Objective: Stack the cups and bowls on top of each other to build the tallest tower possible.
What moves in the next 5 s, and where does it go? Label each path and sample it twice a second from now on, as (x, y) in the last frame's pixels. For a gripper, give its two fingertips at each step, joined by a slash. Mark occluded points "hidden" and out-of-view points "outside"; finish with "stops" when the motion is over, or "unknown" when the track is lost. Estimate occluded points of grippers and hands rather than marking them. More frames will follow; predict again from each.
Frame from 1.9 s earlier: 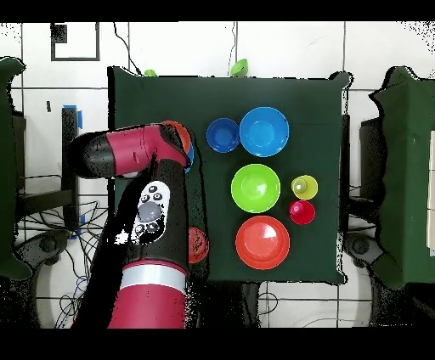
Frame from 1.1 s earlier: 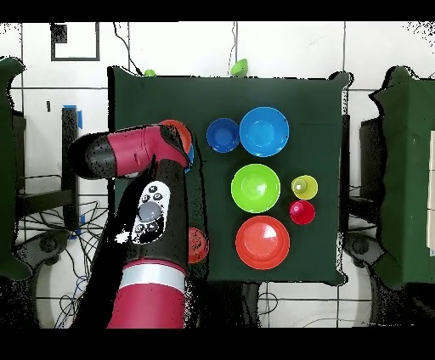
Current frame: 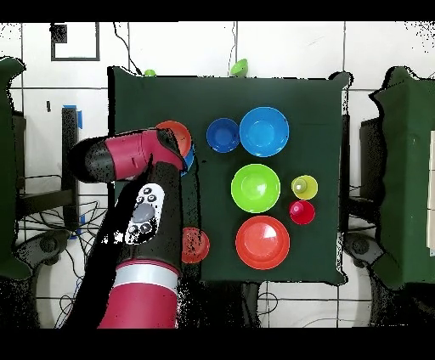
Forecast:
small red bowl: (173, 139) (175, 143) (177, 145) (180, 143) (182, 142) (181, 145) (184, 144) (185, 143) (183, 145) (180, 148) (178, 149)
gripper: (155, 144)/(155, 144) (157, 148)/(157, 148) (158, 150)/(158, 150) (152, 152)/(164, 148) (161, 152)/(161, 152) (162, 152)/(162, 152) (156, 153)/(167, 150) (157, 154)/(169, 150) (160, 154)/(167, 152) (161, 153)/(161, 153) (160, 154)/(160, 154)

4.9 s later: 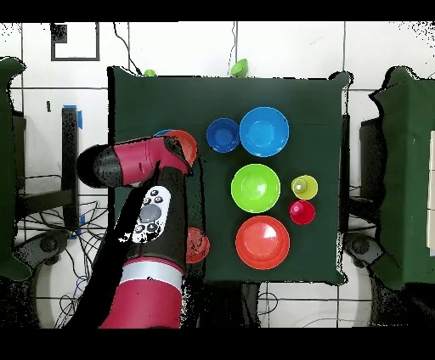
small red bowl: (178, 149) (177, 149) (174, 151) (173, 154) (173, 156) stops
gripper: (160, 154)/(160, 154) (159, 154)/(159, 154) (155, 155)/(155, 155) (155, 160)/(155, 160) (152, 161)/(157, 160) (147, 162)/(160, 159) (149, 161)/(162, 158) (149, 161)/(162, 158) (145, 166)/(158, 162) (147, 164)/(161, 161) (196, 175)/(211, 175)

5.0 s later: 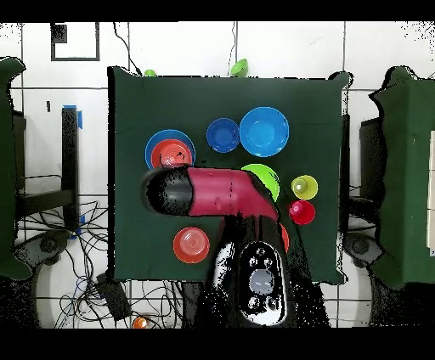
large green bowl: (256, 188) (256, 188) (256, 188) (256, 188) (258, 186) (263, 178) (262, 171) stops
large light blue bowl: (264, 132) (264, 132) (264, 132) (264, 132) (264, 132) (264, 129) (264, 121) stops
gripper: (185, 173)/(200, 173) (237, 196)/(252, 196) (239, 211)/(252, 208) (240, 218)/(252, 214) (253, 213)/(266, 209) (264, 203)/(276, 199) (265, 196)/(277, 191) (267, 186)/(280, 181) (272, 178)/(285, 172) (284, 175)/(297, 171) (291, 180)/(304, 176)

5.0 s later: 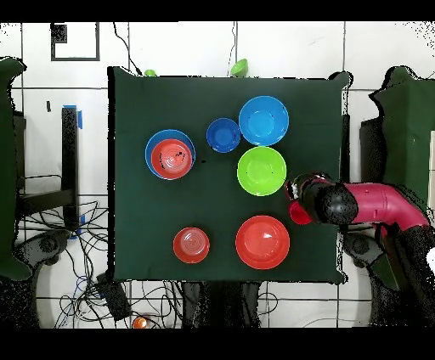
large green bowl: (262, 171) (262, 171) (255, 183) (246, 190) (245, 191) (245, 191) hidden (245, 191) stops
yellow cup: hidden hidden (294, 177) (296, 180) (298, 179) (289, 165) (257, 156) (226, 165) (196, 181) (168, 183) (158, 180)
gripper: (289, 182)/(302, 178) (281, 182)/(293, 178) (282, 183)/(282, 183) (283, 184)/(283, 184) (290, 180)/(290, 180) (277, 166)/(277, 166) (243, 167)/(243, 167) (210, 181)/(210, 181) (182, 193)/(182, 193) (150, 188)/(150, 188) (144, 183)/(144, 183)

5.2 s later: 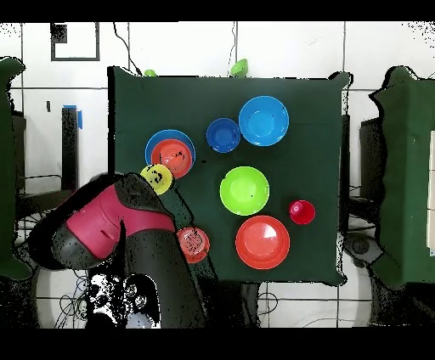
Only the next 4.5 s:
yellow cup: (156, 179) (167, 186) (171, 191) (160, 197) (148, 195) (147, 189) (159, 181) (170, 179) (177, 181) (176, 180)
gripper: (144, 183)/(144, 183) (155, 190)/(155, 190) (164, 195)/(164, 195) (150, 202)/(150, 202) (134, 205)/(134, 205) (132, 196)/(132, 196) (148, 183)/(148, 183) (157, 182)/(157, 182) (167, 186)/(167, 186) (166, 184)/(166, 184)

